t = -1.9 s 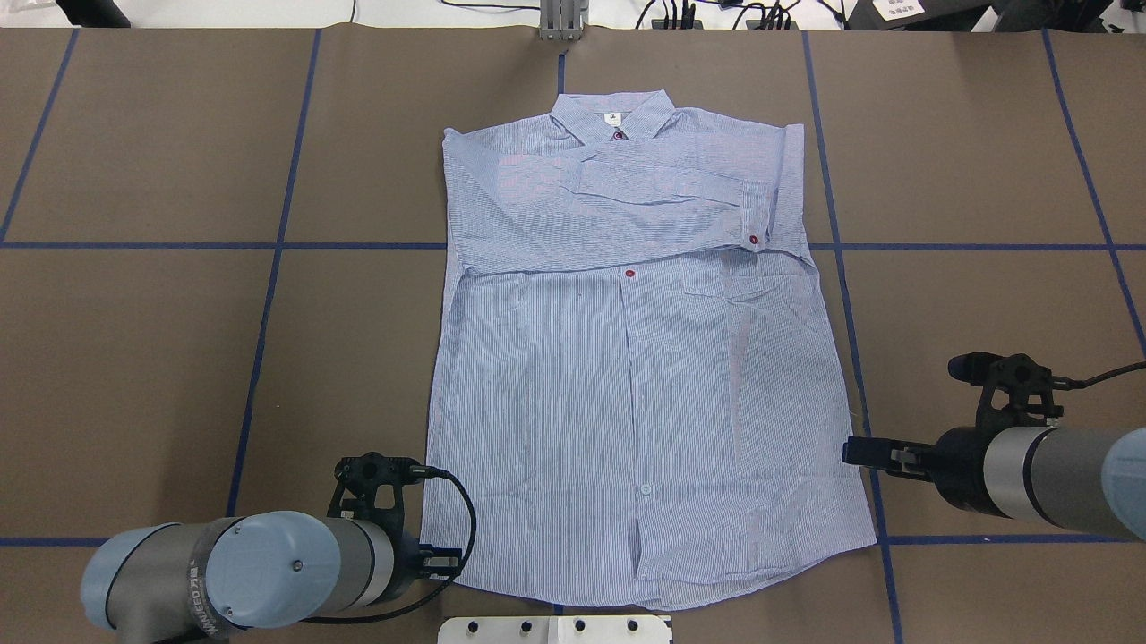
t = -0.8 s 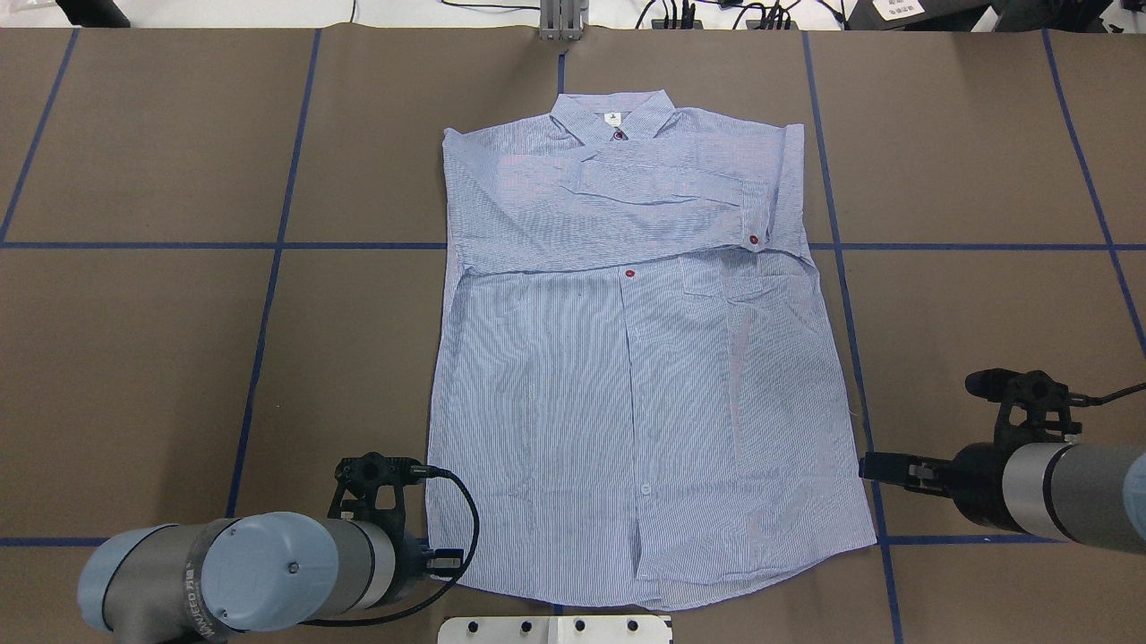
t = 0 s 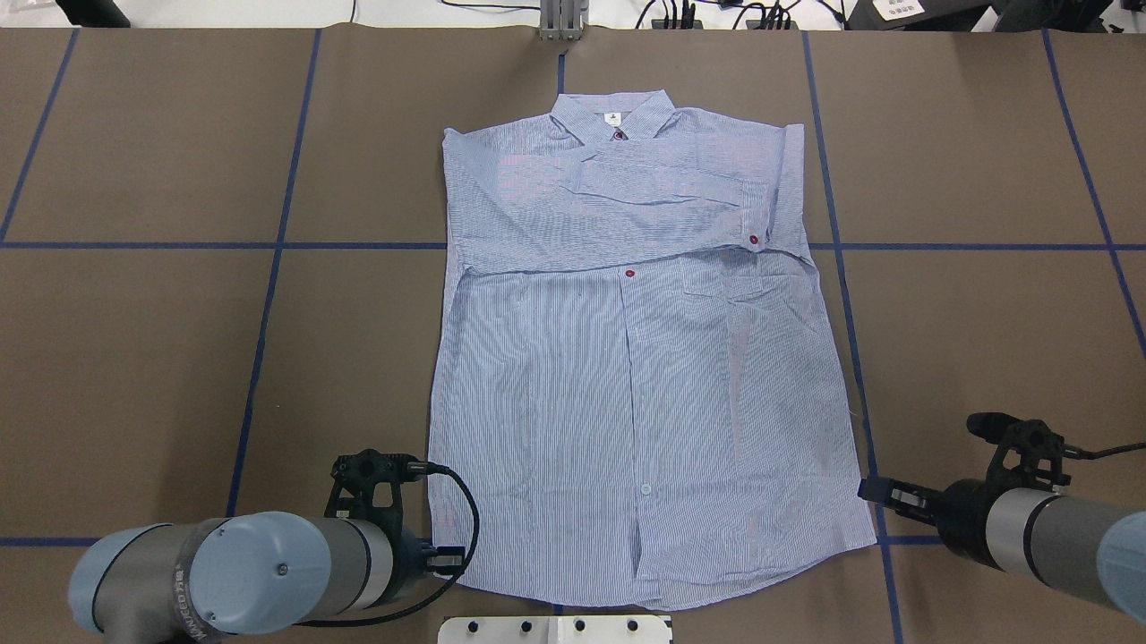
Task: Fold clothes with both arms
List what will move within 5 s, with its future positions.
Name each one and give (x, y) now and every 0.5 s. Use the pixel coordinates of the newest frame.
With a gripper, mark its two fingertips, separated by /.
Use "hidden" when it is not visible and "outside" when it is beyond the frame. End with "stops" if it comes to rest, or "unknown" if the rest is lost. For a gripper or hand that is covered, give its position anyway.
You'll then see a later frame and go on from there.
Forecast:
blue striped shirt: (636, 361) (636, 361) (636, 361) (636, 362) (632, 384) (618, 426) (606, 421) (602, 376) (597, 331) (595, 305) (594, 300)
robot's left gripper: (440, 556)/(441, 556) (440, 555)/(441, 555) (439, 557)/(440, 557) (439, 557)/(440, 557) (432, 569)/(433, 569) (375, 629)/(376, 629) (392, 518)/(393, 518) (380, 361)/(382, 361) (386, 273)/(387, 273) (397, 205)/(398, 204) (406, 198)/(407, 198)
robot's right gripper: (858, 489)/(900, 504) (852, 510)/(885, 522) (850, 525)/(881, 536) (862, 532)/(863, 533) (859, 548)/(860, 548) (877, 584)/(878, 585) (870, 482)/(872, 483) (837, 358)/(838, 359) (784, 243)/(786, 244) (778, 195)/(779, 196) (765, 204)/(766, 205)

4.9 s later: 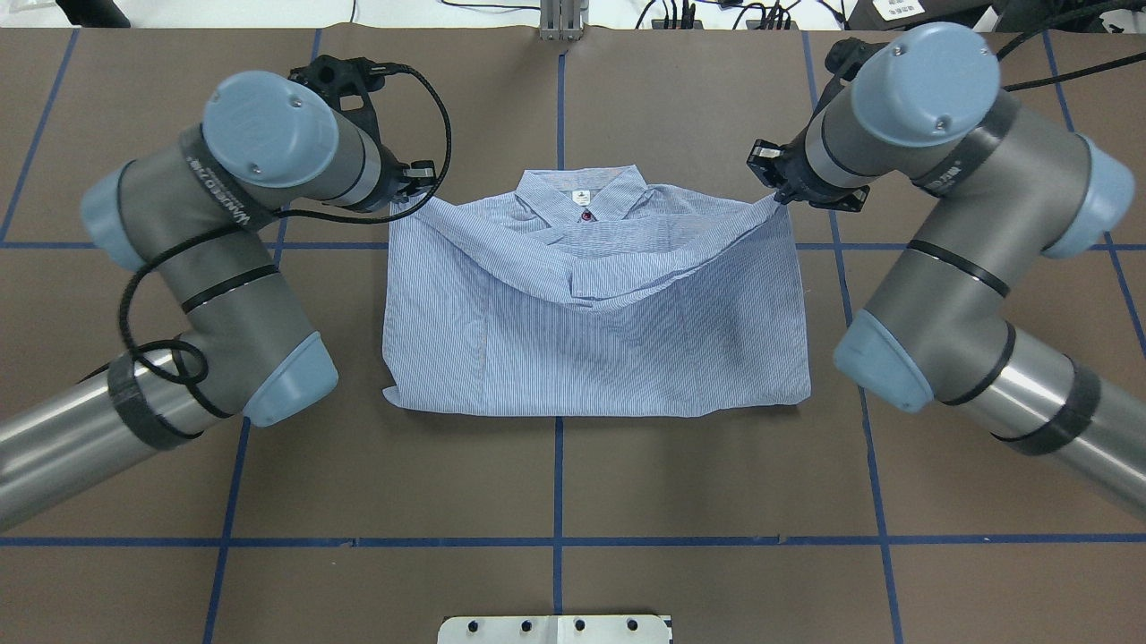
blue striped shirt: (595, 301) (586, 295) (577, 290) (577, 290) (577, 290) (577, 290) (577, 290) (578, 290) (553, 300) (519, 288) (484, 270)
robot's left gripper: (407, 197)/(408, 197) (392, 194)/(393, 194) (390, 193)/(396, 193) (335, 215)/(384, 222) (336, 309)/(390, 317) (364, 350)/(407, 354) (369, 371)/(406, 374) (376, 382)/(392, 383) (332, 377)/(333, 377) (276, 236)/(277, 236) (328, 129)/(330, 129)
robot's right gripper: (766, 202)/(767, 202) (770, 209)/(771, 209) (767, 207)/(779, 211) (758, 192)/(817, 209) (763, 193)/(826, 212) (763, 193)/(826, 211) (764, 194)/(827, 213) (762, 194)/(825, 212) (760, 194)/(823, 213) (748, 199)/(811, 217) (723, 206)/(787, 227)

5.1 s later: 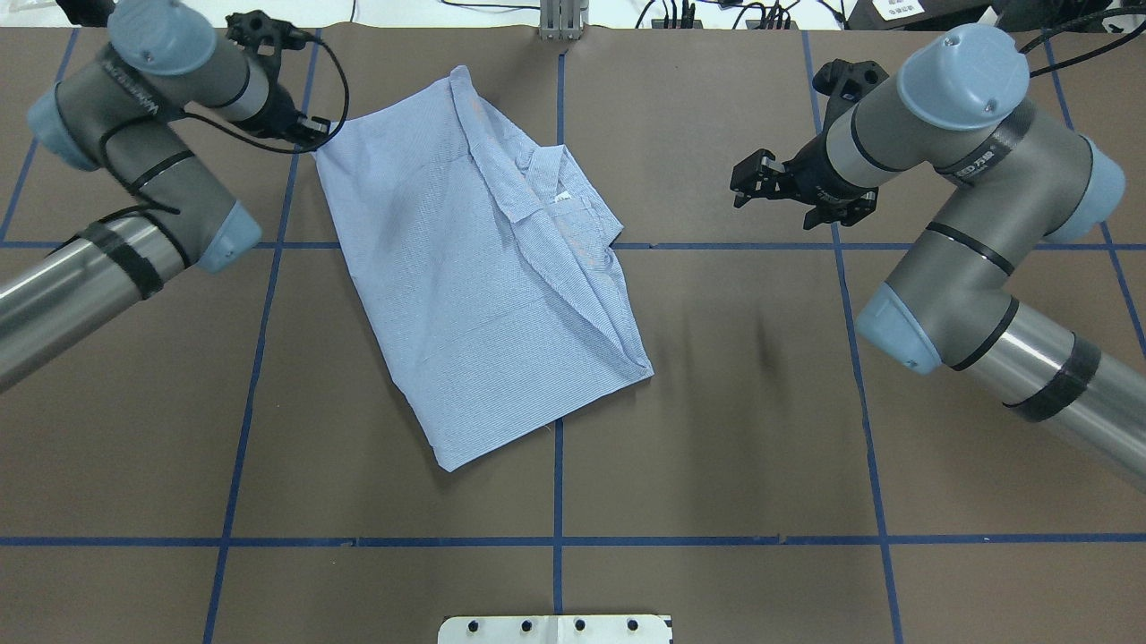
robot's left gripper: (334, 121)/(336, 121) (299, 132)/(347, 142) (290, 144)/(346, 152) (285, 148)/(341, 156) (285, 150)/(341, 158) (286, 153)/(342, 160) (288, 155)/(344, 163) (290, 158)/(347, 166) (292, 159)/(348, 167) (292, 159)/(348, 167) (287, 167)/(342, 175)
robot's right gripper: (713, 209)/(776, 231) (641, 242)/(702, 272) (608, 293)/(660, 329) (610, 338)/(655, 371) (609, 360)/(648, 389) (621, 372)/(636, 383) (618, 394)/(619, 395) (600, 426)/(602, 427) (594, 421)/(614, 434) (588, 384)/(656, 400) (565, 366)/(632, 358)

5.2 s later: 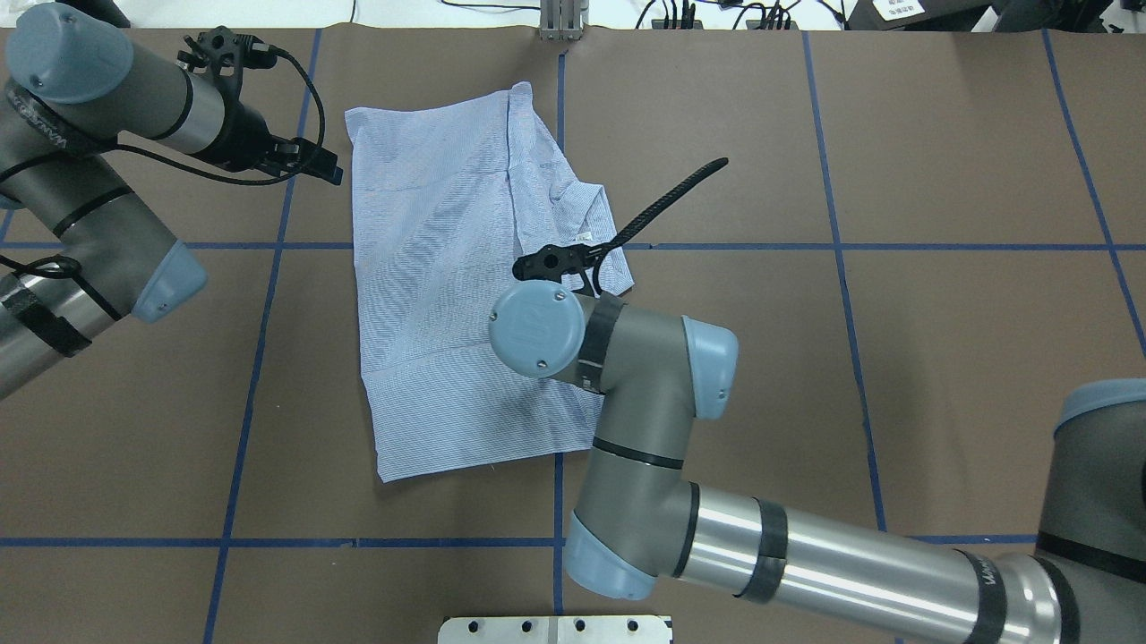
robot's right gripper: (552, 358)/(616, 344) (530, 348)/(590, 329) (545, 342)/(604, 318) (549, 344)/(607, 319) (562, 343)/(620, 316) (653, 322)/(711, 290) (679, 307)/(741, 275) (556, 278)/(621, 258) (514, 295)/(576, 278) (526, 307)/(584, 287) (534, 305)/(591, 282)

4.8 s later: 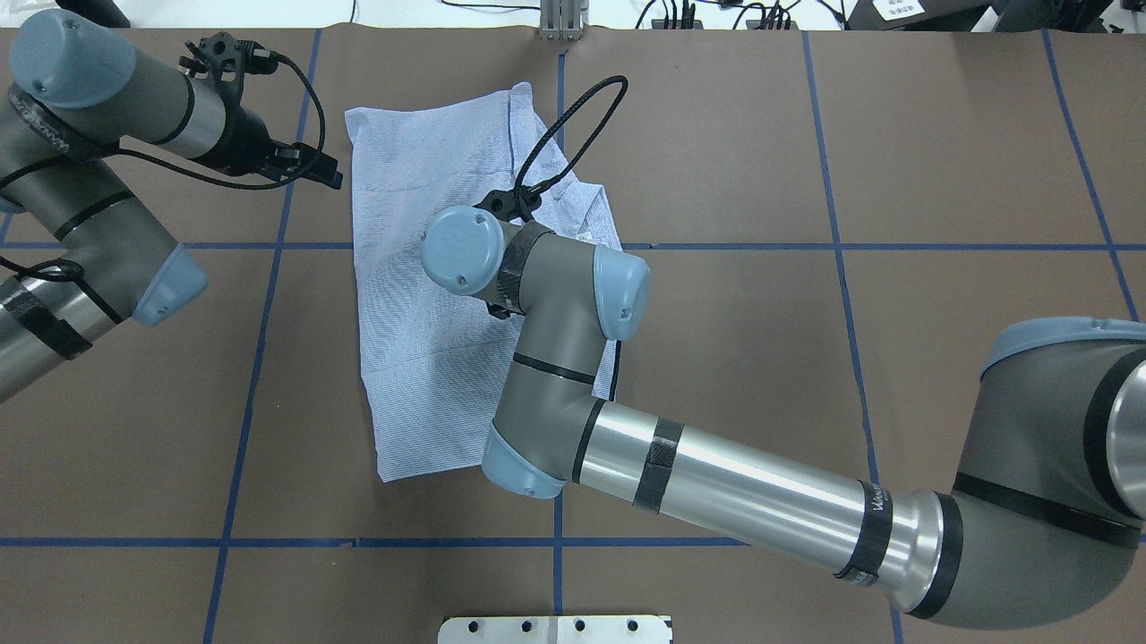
robot's left gripper: (284, 174)/(340, 183) (286, 176)/(341, 185) (287, 177)/(342, 186) (289, 177)/(344, 185) (319, 228)/(376, 230) (347, 354)/(406, 351) (358, 428)/(420, 418) (373, 461)/(430, 448) (396, 464)/(424, 457) (408, 462)/(413, 461) (412, 461)/(412, 461)
robot's right gripper: (531, 307)/(589, 284) (540, 301)/(597, 277) (596, 290)/(653, 262) (708, 293)/(768, 261) (666, 301)/(737, 291) (604, 340)/(672, 357) (592, 351)/(659, 375) (591, 353)/(658, 377) (590, 355)/(657, 379) (585, 373)/(650, 402) (583, 402)/(634, 441)

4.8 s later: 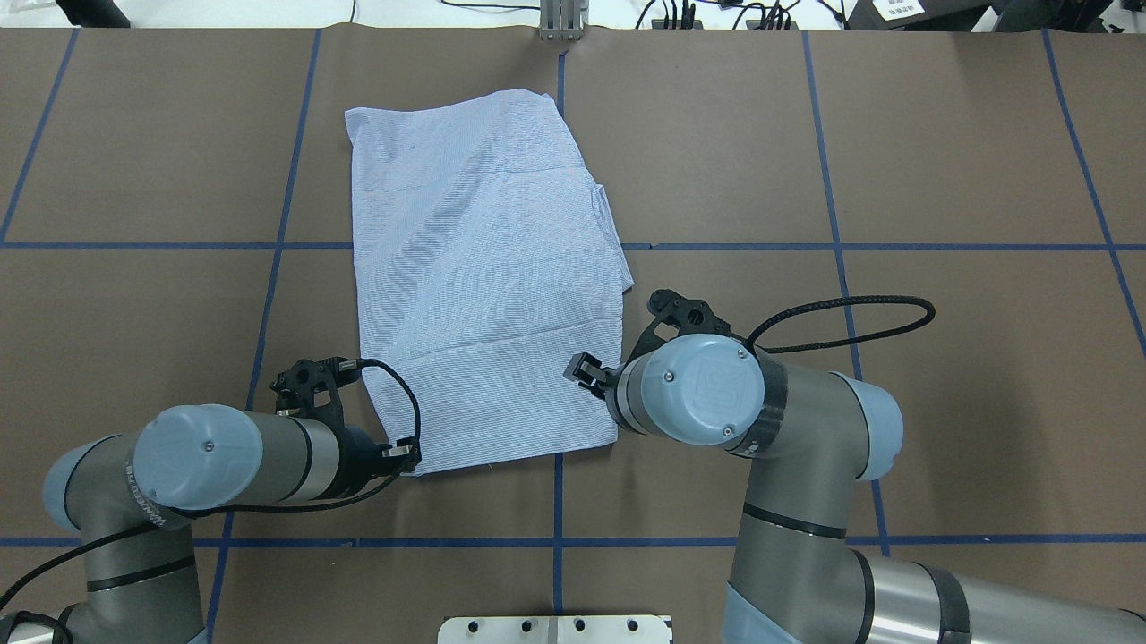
blue striped shirt: (485, 283) (485, 283) (485, 283) (485, 283) (485, 283) (485, 283) (485, 284) (487, 314) (490, 360) (488, 356) (489, 337)
robot's left gripper: (411, 462)/(412, 461) (414, 461)/(415, 461) (416, 462)/(416, 461) (415, 463)/(416, 462) (415, 463)/(416, 462) (415, 463)/(416, 462) (418, 464)/(419, 463) (423, 486)/(424, 485) (410, 522)/(411, 522) (405, 515)/(406, 515) (390, 415)/(391, 415)
robot's right gripper: (584, 391)/(641, 427) (586, 411)/(624, 446) (581, 413)/(609, 442) (576, 415)/(602, 443) (577, 418)/(603, 444) (580, 428)/(584, 432) (576, 419)/(576, 420) (588, 434)/(589, 435) (604, 468)/(604, 469) (587, 456)/(588, 457) (581, 394)/(582, 395)

